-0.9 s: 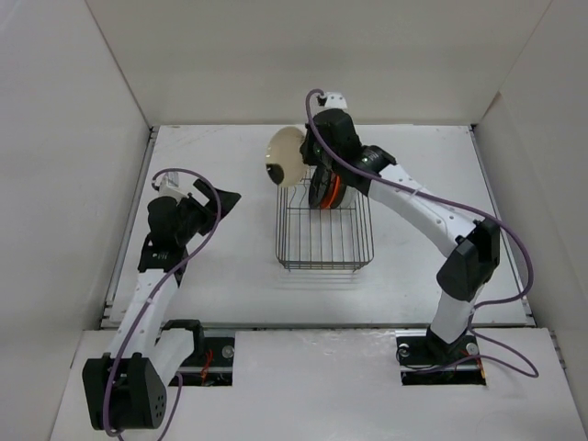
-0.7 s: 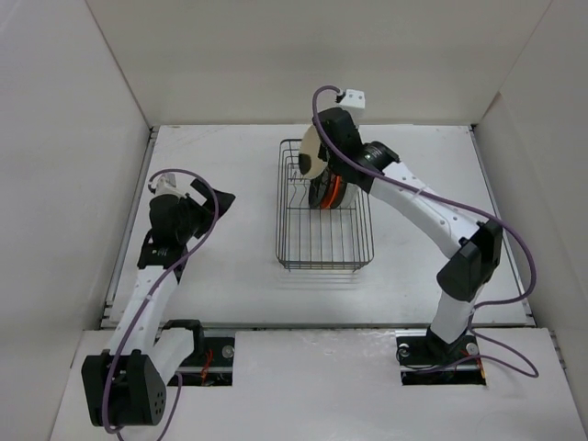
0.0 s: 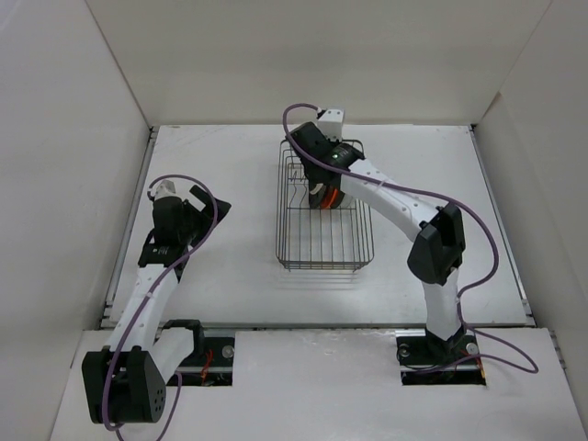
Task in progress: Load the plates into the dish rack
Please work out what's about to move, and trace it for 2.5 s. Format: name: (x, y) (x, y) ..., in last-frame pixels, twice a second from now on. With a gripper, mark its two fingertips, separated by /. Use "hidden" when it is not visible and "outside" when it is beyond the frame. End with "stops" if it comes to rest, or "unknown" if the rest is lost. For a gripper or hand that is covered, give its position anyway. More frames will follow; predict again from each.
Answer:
cream plate with dark patch: (314, 170) (311, 177) (309, 183) stops
robot's left gripper: (208, 225)/(228, 204) (208, 225)/(228, 204) (204, 218)/(225, 197) (168, 172)/(197, 151) (159, 183)/(189, 160) (153, 184)/(183, 159)
robot's right gripper: (331, 160)/(332, 160) (323, 166)/(326, 166) (299, 161)/(332, 158) (400, 145)/(438, 151) (432, 165)/(471, 175) (467, 179)/(508, 192)

